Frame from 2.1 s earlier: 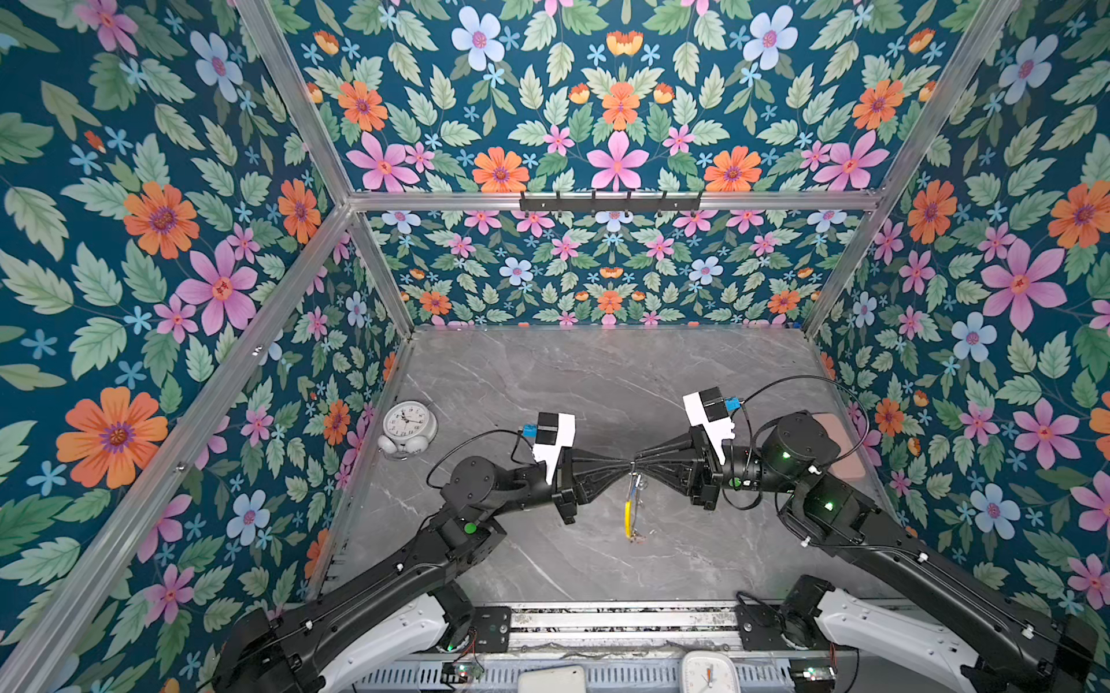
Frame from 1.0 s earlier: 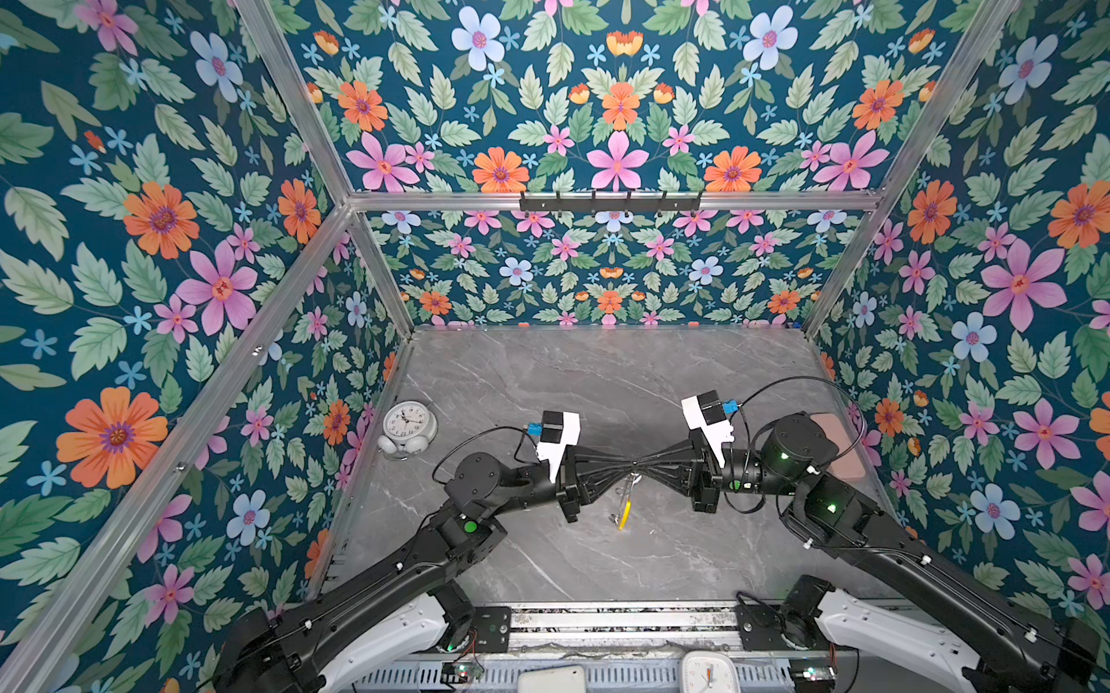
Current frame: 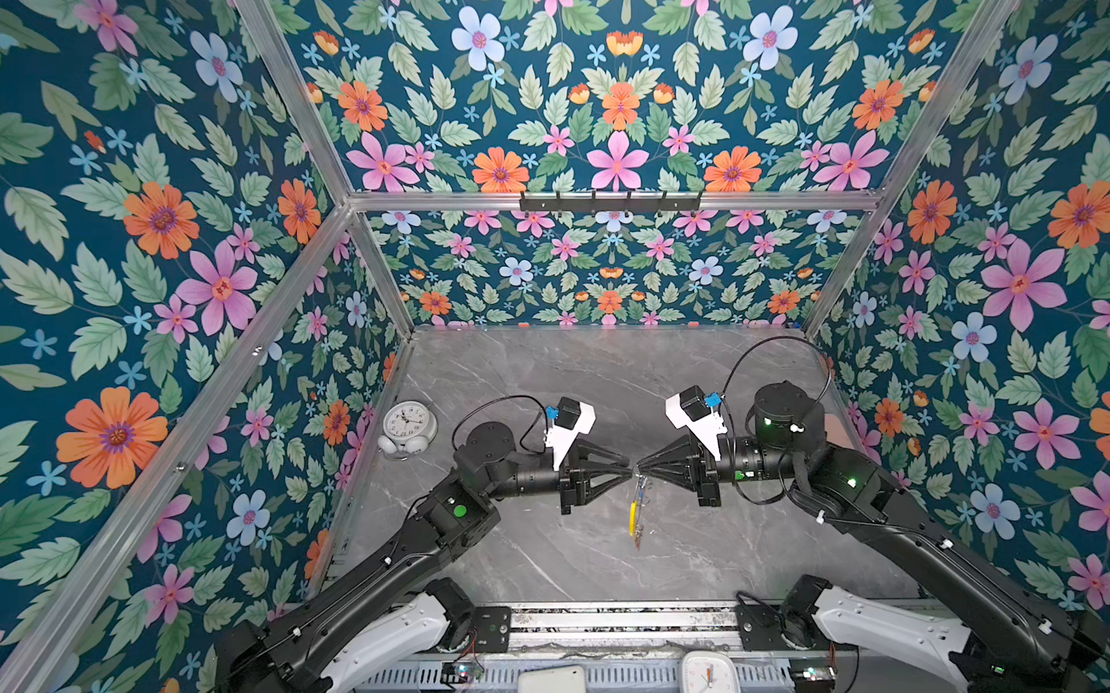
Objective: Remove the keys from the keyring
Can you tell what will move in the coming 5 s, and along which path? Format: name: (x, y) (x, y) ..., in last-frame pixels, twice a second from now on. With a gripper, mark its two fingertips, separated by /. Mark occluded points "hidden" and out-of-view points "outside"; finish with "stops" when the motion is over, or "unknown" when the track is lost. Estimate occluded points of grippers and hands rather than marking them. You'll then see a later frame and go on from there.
large metal keyring with yellow sleeve: (636, 504) (634, 505) (633, 503) (632, 497) (631, 491) (629, 490) (628, 492) (627, 492) (628, 493) (610, 480) (637, 493)
key with red tag: (638, 541) (634, 543) (631, 541) (631, 534) (631, 526) (622, 524) (618, 525) (617, 526) (622, 527) (594, 505) (660, 535)
robot's right gripper: (640, 468)/(640, 467) (637, 469)/(637, 469) (635, 469)/(636, 461) (649, 425)/(661, 408) (648, 464)/(656, 447) (642, 469)/(645, 457) (639, 467)/(640, 459) (639, 465)/(639, 464) (638, 466)/(638, 465) (630, 472)/(630, 471) (646, 475)/(648, 457)

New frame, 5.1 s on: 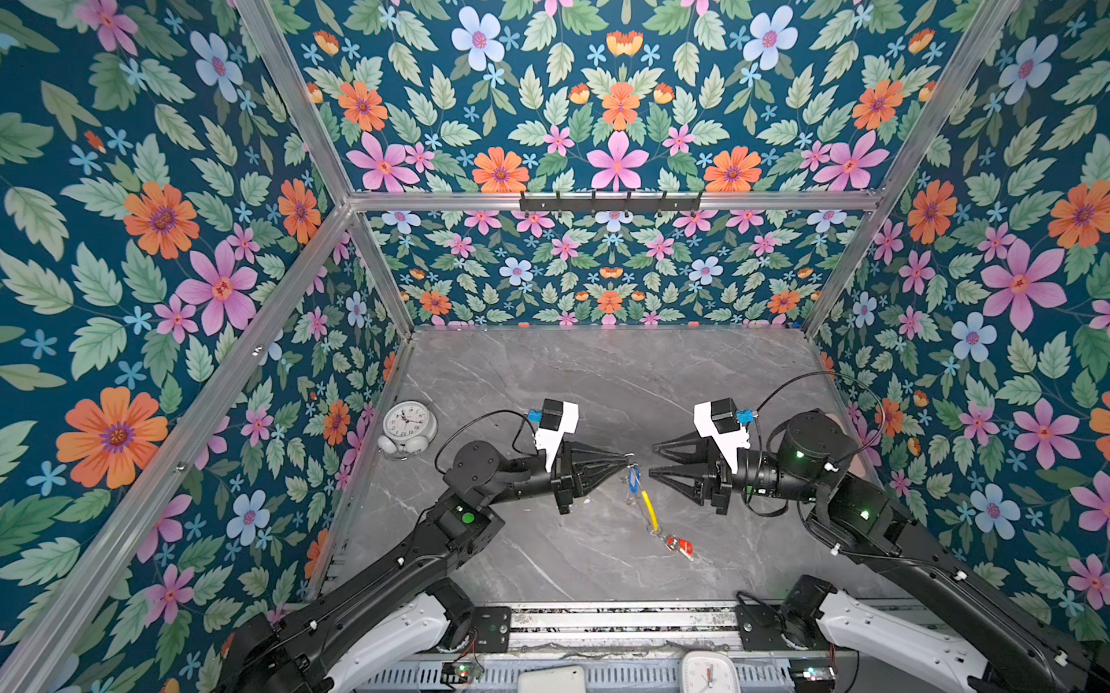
large metal keyring with yellow sleeve: (645, 497) (614, 482) (607, 490) (622, 490) (637, 489) (639, 493) (637, 495) (629, 499) stops
key with red tag: (678, 544) (597, 499) (590, 521) (619, 513) (648, 504) (640, 523) (646, 509) (624, 535) (607, 535) stops
robot's right gripper: (650, 470)/(652, 450) (629, 462)/(630, 445) (628, 458)/(628, 452) (633, 458)/(633, 457) (644, 466)/(644, 465) (646, 471)/(647, 471) (644, 470)/(645, 469) (639, 470)/(639, 469) (637, 470)/(640, 461) (647, 469)/(652, 450) (640, 469)/(642, 456)

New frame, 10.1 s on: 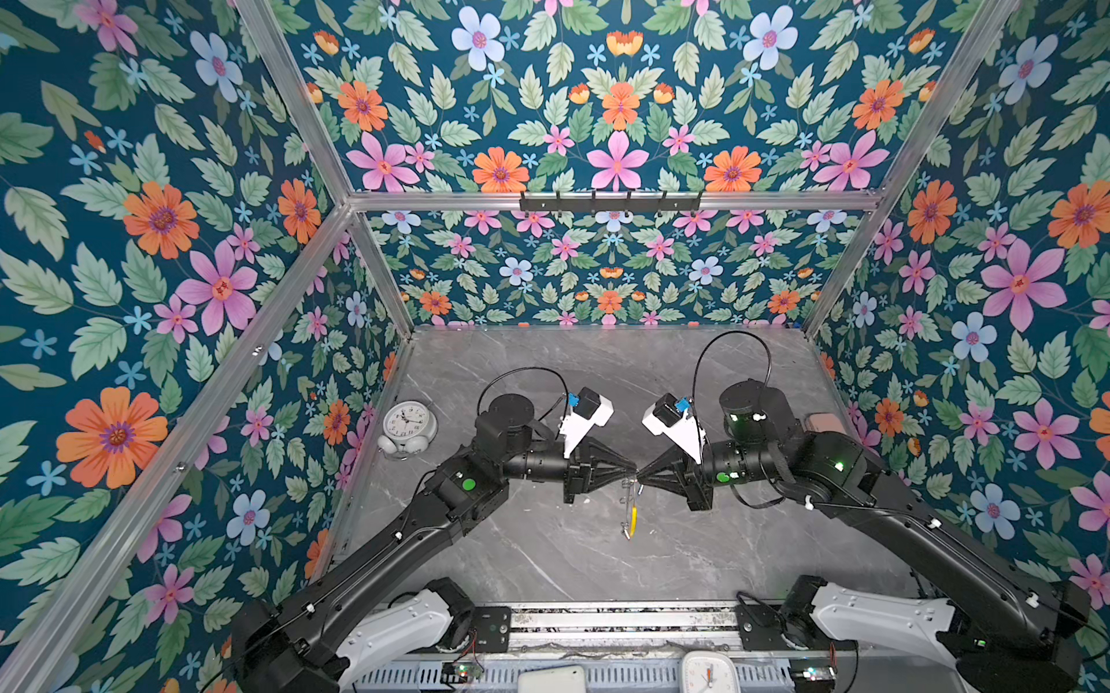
large metal keyring with yellow sleeve: (631, 504) (630, 499) (624, 494) stops
key with red tag: (626, 530) (624, 527) (620, 527) (616, 522) (619, 510) (618, 504) (617, 506) (617, 514) (598, 530) (615, 526) (621, 519)
key with blue head: (638, 489) (633, 480) (629, 471) (628, 464) (627, 458) (621, 460) (617, 467) (623, 470) stops
robot's left gripper: (636, 469)/(636, 470) (631, 465)/(631, 466) (622, 456)/(623, 456) (620, 448)/(620, 449) (620, 449)/(620, 450) (617, 446)/(617, 446) (617, 447)/(617, 447) (618, 451)/(618, 451) stops
robot's right gripper: (639, 479)/(639, 478) (637, 476)/(641, 463) (641, 480)/(645, 458) (623, 476)/(628, 456) (622, 463)/(626, 451) (625, 458)/(625, 457) (616, 472)/(616, 471) (629, 485)/(635, 466) (640, 470)/(643, 446) (629, 470)/(629, 460) (626, 466)/(626, 465)

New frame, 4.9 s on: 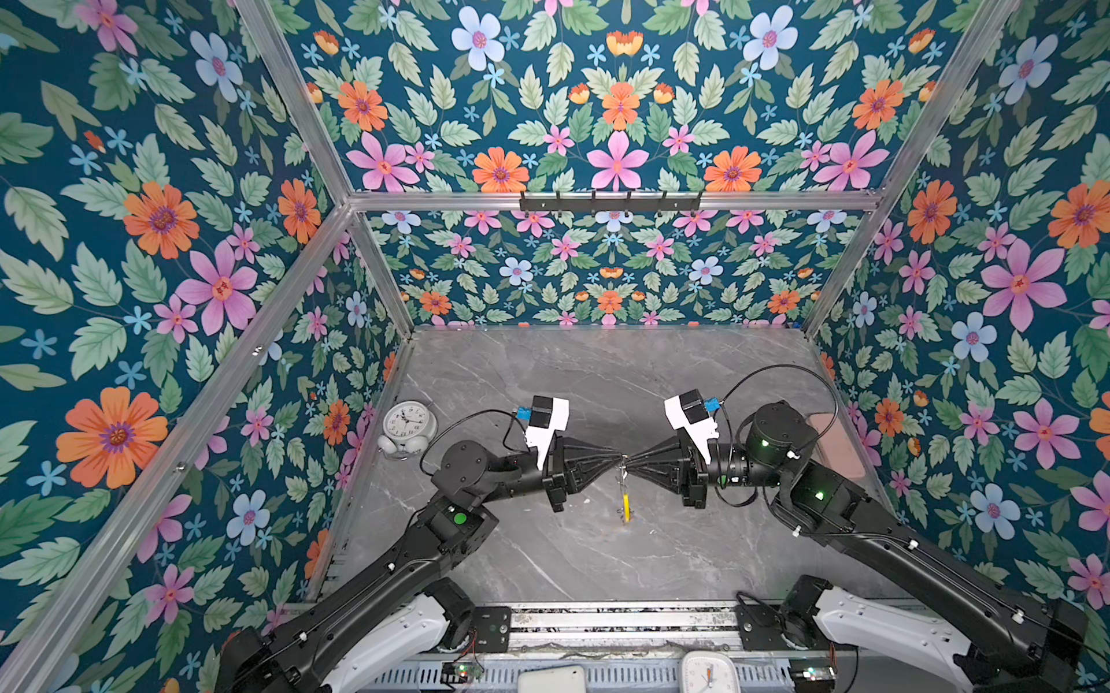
key with red tag: (624, 516) (605, 528) (626, 523) (621, 522) (624, 526) (630, 534) (622, 519) (611, 513) (613, 517) (617, 518) (607, 526)

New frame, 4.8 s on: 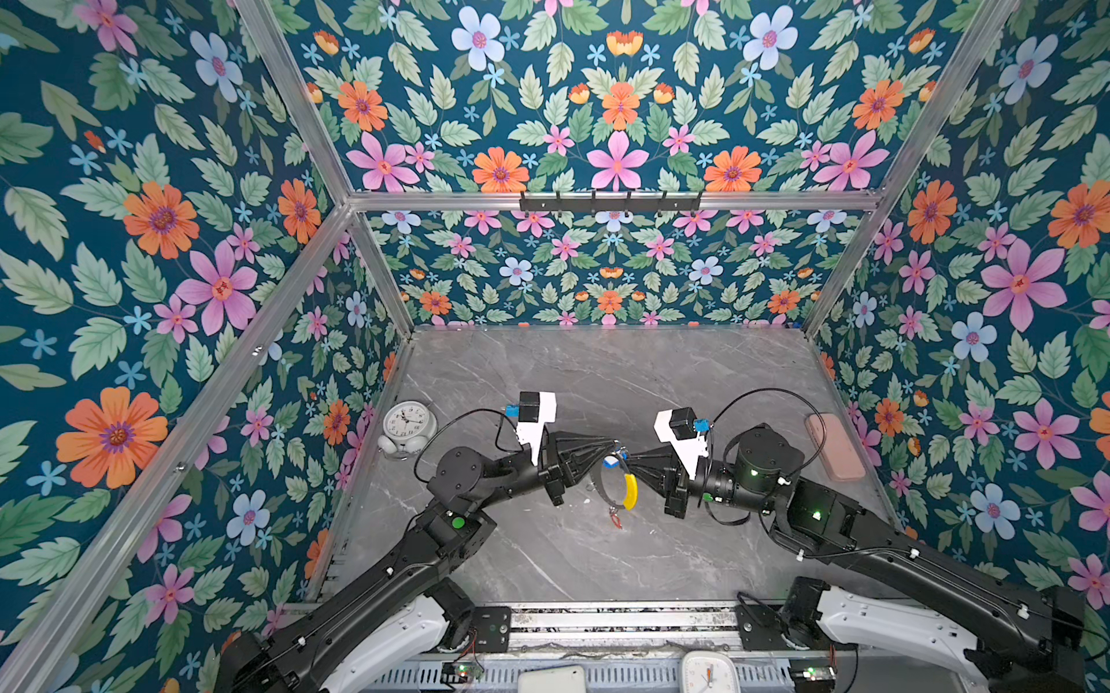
large metal keyring with yellow sleeve: (614, 482) (614, 485) (616, 490) (622, 494) (623, 497) (623, 500) (621, 501) (621, 502) (626, 500) stops
key with red tag: (616, 518) (612, 520) (604, 520) (621, 528) (620, 525) (619, 528) (619, 538) (616, 537) (626, 533) stops
key with blue head: (614, 459) (614, 468) (619, 468) (624, 474) (622, 481) (621, 485) (622, 485) (623, 483) (628, 481) (634, 485) (636, 495)
robot's left gripper: (613, 441)/(613, 441) (615, 446)/(615, 447) (616, 452)/(616, 453) (620, 459)/(620, 459) (621, 463)/(621, 463) (620, 464)/(620, 464) (621, 465)/(621, 465) (620, 465)/(620, 465) (620, 464)/(620, 465) (620, 450)/(625, 466) (630, 465)/(633, 476)
robot's right gripper: (621, 463)/(621, 463) (620, 472)/(620, 471) (651, 473)/(658, 453) (628, 480)/(628, 459) (625, 480)/(625, 471) (624, 481)/(623, 469) (625, 477)/(624, 460) (623, 478)/(622, 472) (624, 474)/(624, 473) (637, 476)/(637, 476) (637, 489)/(637, 488)

